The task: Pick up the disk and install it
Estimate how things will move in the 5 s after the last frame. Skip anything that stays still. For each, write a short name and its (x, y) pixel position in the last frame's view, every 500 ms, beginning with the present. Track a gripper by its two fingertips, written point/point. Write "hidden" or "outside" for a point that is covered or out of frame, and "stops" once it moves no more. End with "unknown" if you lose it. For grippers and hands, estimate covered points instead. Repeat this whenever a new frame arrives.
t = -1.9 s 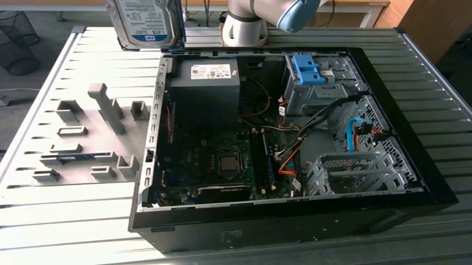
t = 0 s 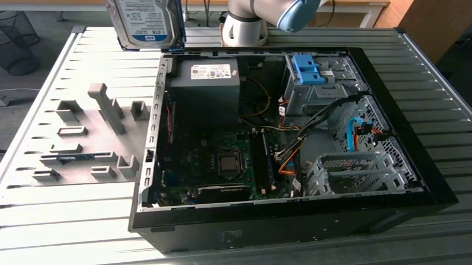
hard disk in blue caddy: (145, 10) (152, 10) (159, 10) (162, 10) (165, 10) (171, 10) (180, 10) (187, 10) (192, 10) stops

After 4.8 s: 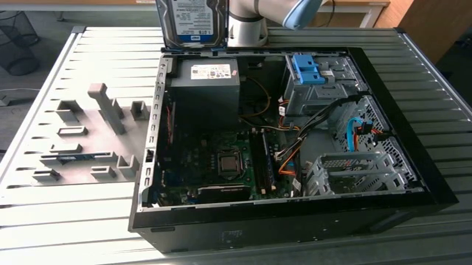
hard disk in blue caddy: (193, 11) (193, 16) (192, 19) (192, 22) (192, 25) (191, 28) (191, 30) (198, 30) (206, 30) (213, 30) (223, 31)
black robot gripper: outside outside outside outside outside outside (162, 6)/(163, 1) (170, 6)/(171, 1) (178, 6)/(179, 1) (186, 6)/(187, 1) (198, 7)/(199, 3)

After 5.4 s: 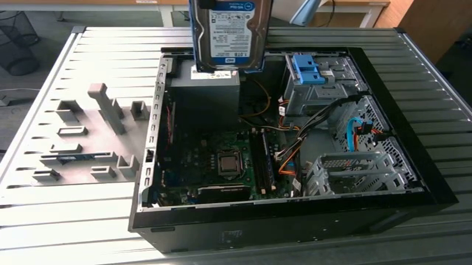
hard disk in blue caddy: (231, 32) (232, 39) (233, 41) (233, 41) (235, 41) (241, 41) (247, 41) (249, 41) (249, 42) (250, 44) (253, 51)
black robot gripper: (207, 8)/(208, 4) (208, 16)/(208, 11) (208, 18)/(209, 13) (208, 18)/(209, 13) (211, 18)/(211, 13) (218, 18)/(218, 13) (225, 18)/(225, 13) (226, 18)/(226, 13) (227, 19)/(227, 14) (227, 21)/(227, 16) (230, 28)/(230, 23)

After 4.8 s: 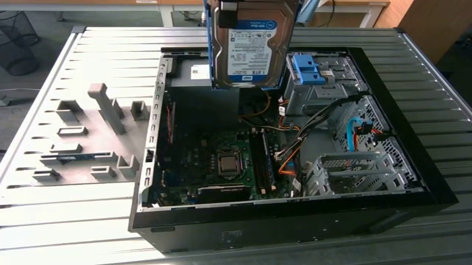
hard disk in blue caddy: (251, 49) (255, 54) (258, 54) (258, 54) (258, 54) (258, 55) (258, 56) (259, 57) (259, 60) (260, 64) (261, 68)
black robot gripper: (227, 26)/(227, 21) (233, 31)/(233, 26) (236, 32)/(236, 27) (236, 32)/(236, 27) (236, 32)/(236, 27) (236, 33)/(236, 28) (236, 34)/(236, 29) (237, 36)/(237, 31) (237, 39)/(237, 34) (238, 44)/(238, 38) (238, 48)/(238, 42)

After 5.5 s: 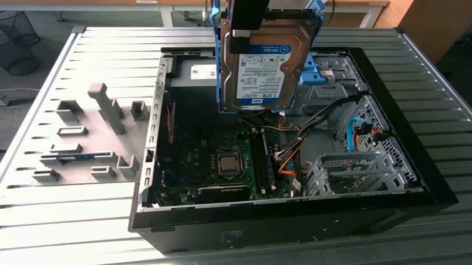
hard disk in blue caddy: (262, 71) (262, 72) (262, 73) (262, 74) (263, 77) (265, 84) (271, 87) (277, 88) stops
black robot gripper: (239, 52)/(239, 46) (239, 53)/(239, 47) (239, 54)/(239, 48) (240, 55)/(240, 49) (240, 59)/(240, 53) (241, 67)/(241, 60) (247, 70)/(247, 64) (255, 71)/(254, 64) stops

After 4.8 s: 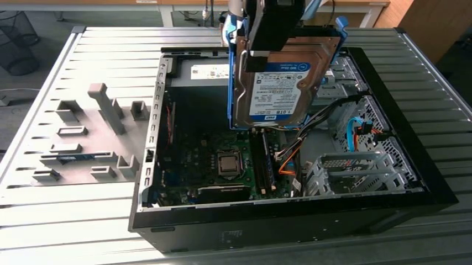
hard disk in blue caddy: (278, 88) (280, 91) (288, 93) (295, 100) (301, 109) (312, 112) (322, 115) (329, 118) (331, 120) (332, 122) (336, 123)
black robot gripper: (255, 71)/(254, 64) (257, 74)/(256, 67) (267, 76)/(266, 70) (275, 84)/(274, 77) (281, 94)/(280, 87) (294, 98)/(292, 91) (307, 103)/(304, 95) (315, 106)/(312, 99) (315, 108)/(312, 101) (316, 111)/(313, 103) (321, 111)/(318, 104)

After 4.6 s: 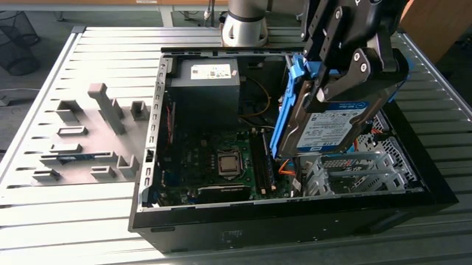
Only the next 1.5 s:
hard disk in blue caddy: (332, 123) (337, 123) (341, 122) (345, 122)
black robot gripper: (316, 111)/(313, 104) (322, 111)/(319, 104) (327, 111)/(325, 104) (332, 111)/(329, 104)

